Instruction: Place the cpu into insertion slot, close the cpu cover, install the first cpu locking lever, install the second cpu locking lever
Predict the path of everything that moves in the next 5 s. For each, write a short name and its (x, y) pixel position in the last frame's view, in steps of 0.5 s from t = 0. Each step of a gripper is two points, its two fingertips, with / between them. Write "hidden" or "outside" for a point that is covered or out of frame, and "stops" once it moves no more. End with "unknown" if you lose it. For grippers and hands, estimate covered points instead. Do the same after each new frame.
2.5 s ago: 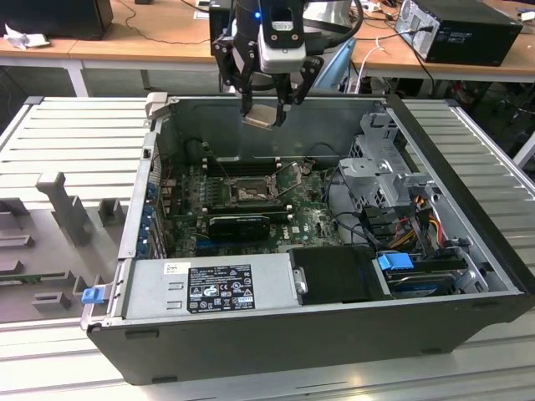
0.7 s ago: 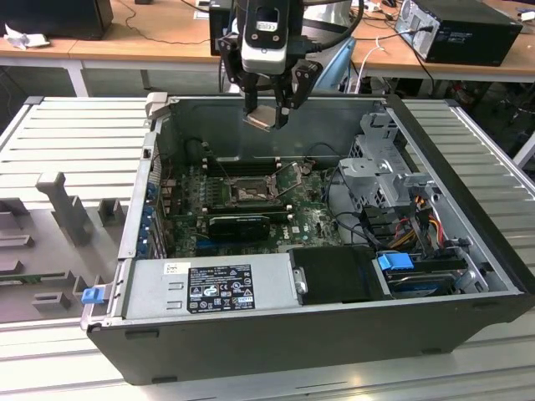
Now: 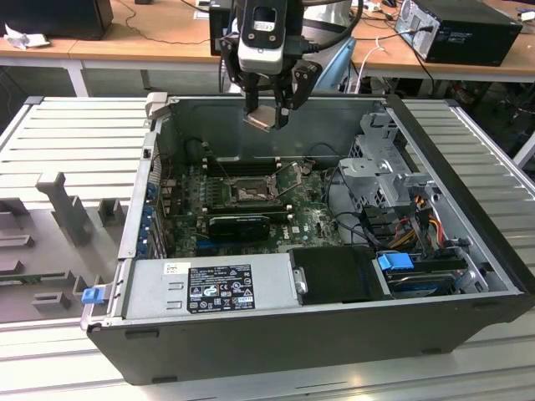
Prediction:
silver CPU chip: (263, 118) (264, 118) (264, 118) (265, 118) (265, 119) (265, 120) (266, 122) (267, 123) (268, 125) (268, 128) (269, 130)
gripper: (279, 128)/(254, 116) (279, 129)/(254, 116) (279, 129)/(255, 116) (279, 129)/(255, 116) (279, 130)/(256, 116) (278, 132)/(257, 117) (278, 133)/(259, 118) (278, 135)/(261, 119) (277, 138)/(262, 121) (276, 141)/(263, 123) (276, 143)/(264, 126)

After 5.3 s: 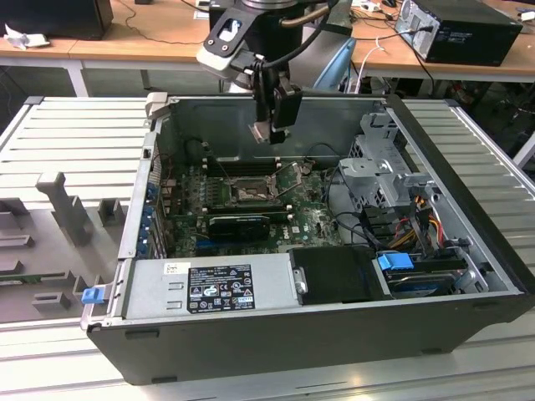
silver CPU chip: (269, 131) (267, 134) (265, 137) (264, 141) (265, 145) (265, 150) (264, 154) (262, 158) (261, 164) (260, 169) (258, 173)
gripper: (275, 144)/(264, 126) (273, 147)/(265, 128) (268, 150)/(261, 132) (266, 155)/(262, 136) (267, 158)/(262, 139) (267, 162)/(263, 144) (266, 167)/(263, 148) (263, 168)/(260, 150) (262, 177)/(259, 159) (262, 181)/(258, 163) (261, 184)/(258, 166)

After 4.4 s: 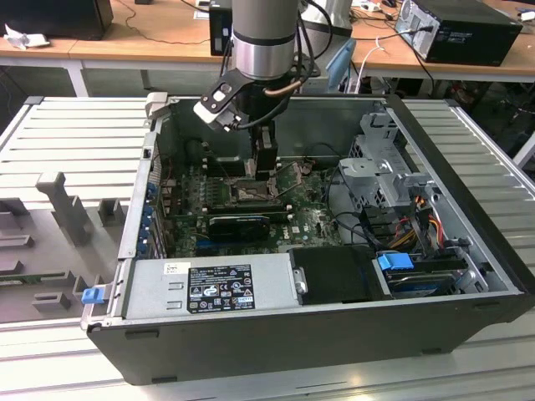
silver CPU chip: (260, 169) (258, 172) (256, 176) (254, 179) (252, 182) (252, 183) (252, 184) (252, 185) stops
gripper: (262, 180)/(259, 162) (261, 183)/(258, 165) (256, 187)/(253, 169) (254, 190)/(251, 173) (253, 194)/(250, 177) (253, 195)/(250, 177) (253, 195)/(250, 178) (252, 196)/(250, 179) (251, 198)/(250, 181) stops

